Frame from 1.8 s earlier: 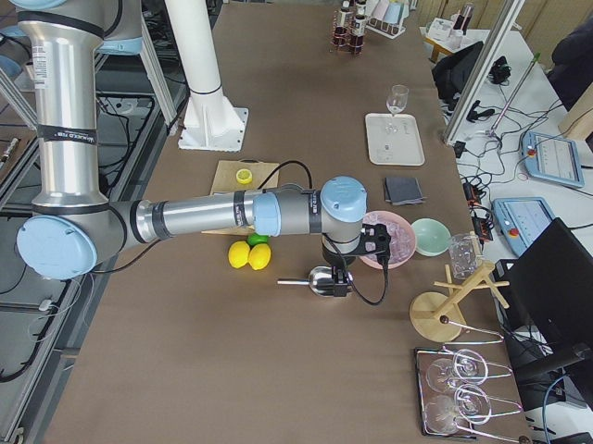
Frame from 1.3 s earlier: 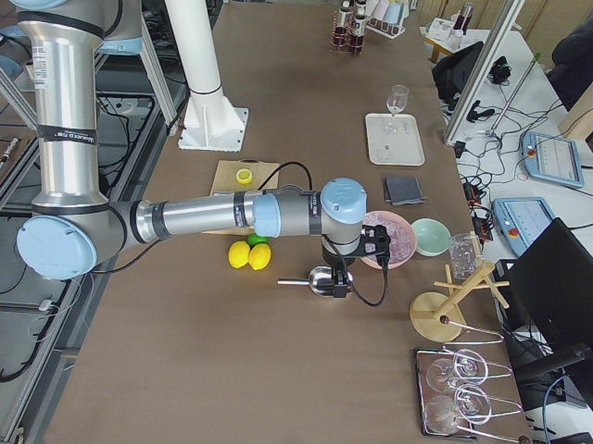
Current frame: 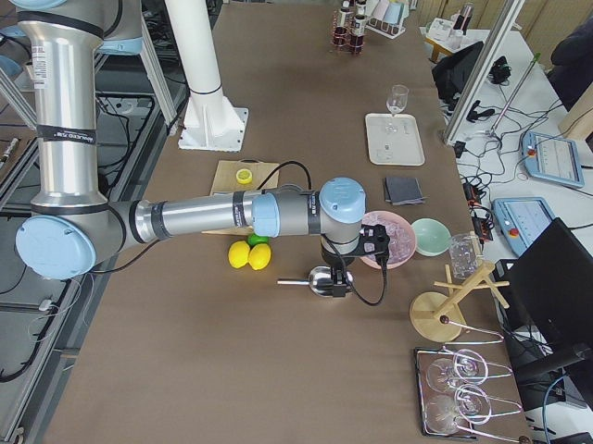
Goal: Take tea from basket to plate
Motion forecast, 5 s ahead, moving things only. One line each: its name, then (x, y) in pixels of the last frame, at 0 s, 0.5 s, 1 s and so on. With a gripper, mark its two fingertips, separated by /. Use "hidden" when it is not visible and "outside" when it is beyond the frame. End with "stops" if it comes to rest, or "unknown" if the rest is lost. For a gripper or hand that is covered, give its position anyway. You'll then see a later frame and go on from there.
copper wire basket: (347, 31) (346, 30) (344, 28) (343, 25) (343, 23) (343, 22) (343, 22) (341, 40) (338, 60) (335, 79) (328, 97)
tea bottle with white cap: (358, 33) (358, 33) (358, 33) (356, 32) (355, 30) (355, 28) (356, 25) (354, 43) (352, 63) (350, 82) (342, 101)
tea bottle with white cap: (342, 26) (342, 26) (342, 26) (340, 24) (339, 22) (337, 19) (336, 16) (333, 33) (330, 51) (327, 71) (318, 90)
tea bottle with white cap: (357, 17) (357, 17) (357, 17) (356, 15) (354, 13) (354, 10) (353, 8) (351, 24) (349, 40) (345, 59) (338, 76)
right gripper: (338, 297)/(339, 287) (338, 296)/(339, 286) (338, 296)/(339, 286) (338, 296)/(339, 286) (338, 297)/(339, 287) (337, 298)/(338, 288) (336, 300)/(337, 289) (335, 300)/(336, 290) (334, 300)/(335, 290) (338, 287)/(339, 277) (340, 273)/(340, 263)
left gripper: outside outside outside outside outside outside outside outside outside (341, 17)/(348, 17) (331, 37)/(338, 37)

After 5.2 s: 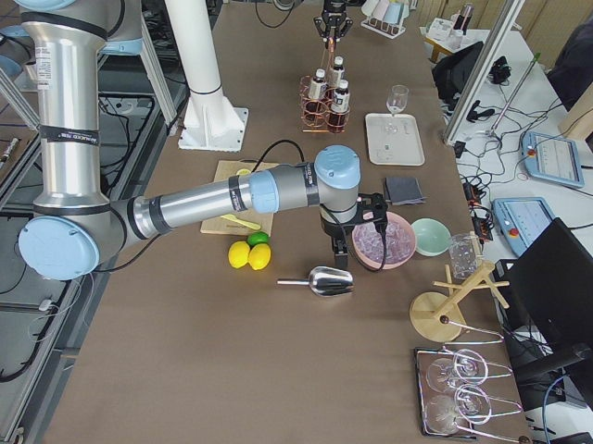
copper wire basket: (325, 103) (319, 108) (310, 112) (308, 116) (309, 119) stops
tea bottle with white cap: (339, 106) (333, 113) (324, 118) (322, 122) stops
tea bottle with white cap: (315, 95) (309, 101) (301, 104) (299, 108) stops
tea bottle with white cap: (335, 81) (330, 87) (322, 92) (320, 96) stops
right gripper: (341, 268)/(340, 258) (342, 252)/(341, 242) (344, 242)/(342, 232) (346, 237)/(344, 227) (349, 233)/(346, 222) (356, 218)/(352, 208) (362, 208)/(358, 199) (367, 200)/(363, 191) (372, 192)/(368, 184) (368, 175)/(362, 168) (361, 156)/(354, 151)
left gripper: (328, 43)/(335, 43) (321, 50)/(328, 50) (316, 56)/(323, 56) (313, 61)/(321, 61) (312, 65)/(320, 65) stops

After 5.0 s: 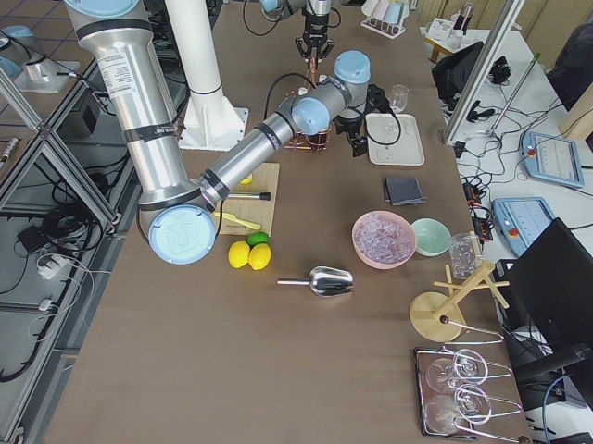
right gripper: (360, 155)/(354, 151) (346, 137)/(336, 132) (332, 118)/(318, 114) (329, 115)/(315, 111) (328, 113)/(313, 110) (326, 112)/(313, 109) (325, 110)/(313, 108) (324, 109)/(314, 107) stops

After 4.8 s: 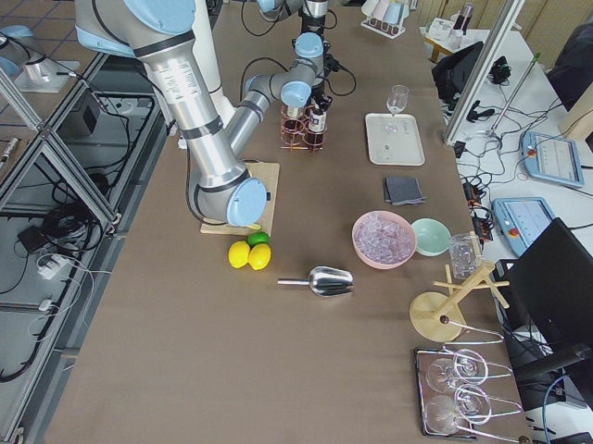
tea bottle with white cap: (316, 125) (316, 124) (315, 124) (315, 123) (314, 122) (313, 121) (313, 120) (314, 120) (314, 119) (314, 116) (314, 113)
right gripper: (322, 106)/(313, 105) (322, 106)/(313, 104) (322, 105)/(313, 103) (321, 104)/(312, 103) (320, 102)/(311, 101) (319, 100)/(309, 99) (318, 99)/(309, 98) (320, 100)/(310, 98) (321, 99)/(311, 97) (321, 96)/(312, 94) (322, 92)/(313, 90)

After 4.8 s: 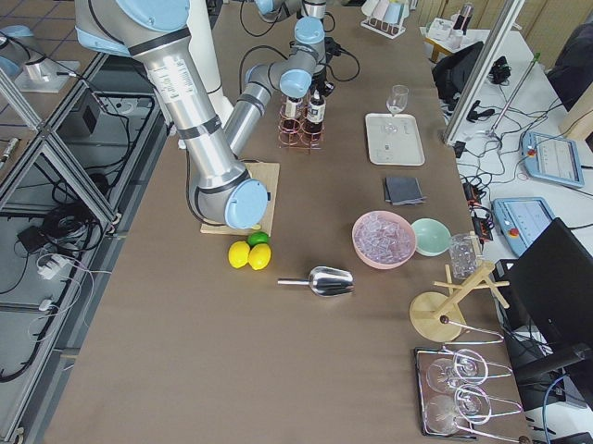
copper wire basket: (301, 121) (301, 121) (301, 121) (301, 121) (302, 120) (303, 120) (304, 112) (306, 94) (308, 77) (310, 62) (312, 48)
tea bottle with white cap: (314, 115) (315, 111) (315, 106) (317, 103) (332, 104) (348, 106) (362, 108) (377, 111) (392, 115) (398, 119) (398, 125)
tea bottle with white cap: (292, 113) (292, 113) (292, 113) (292, 113) (293, 112) (294, 111) (296, 104) (298, 87) (301, 70) (303, 55) (305, 42)
tea bottle with white cap: (313, 99) (313, 99) (313, 99) (313, 99) (314, 98) (315, 98) (316, 90) (318, 75) (321, 60) (323, 47) (326, 36)
right gripper: (322, 94)/(312, 92) (322, 90)/(313, 88) (323, 85)/(314, 83) (325, 80)/(316, 79) (341, 81)/(331, 79) (356, 81)/(347, 79) (372, 83)/(363, 81) (387, 87)/(378, 86) (403, 92)/(393, 90) (409, 97)/(400, 95) (407, 103)/(398, 101)
left gripper: (304, 64)/(311, 64) (304, 64)/(311, 64) (304, 64)/(311, 64) (304, 64)/(311, 64) (304, 63)/(312, 63) (305, 62)/(312, 62) (306, 53)/(313, 53) (308, 37)/(316, 37) (310, 20)/(318, 20) outside outside

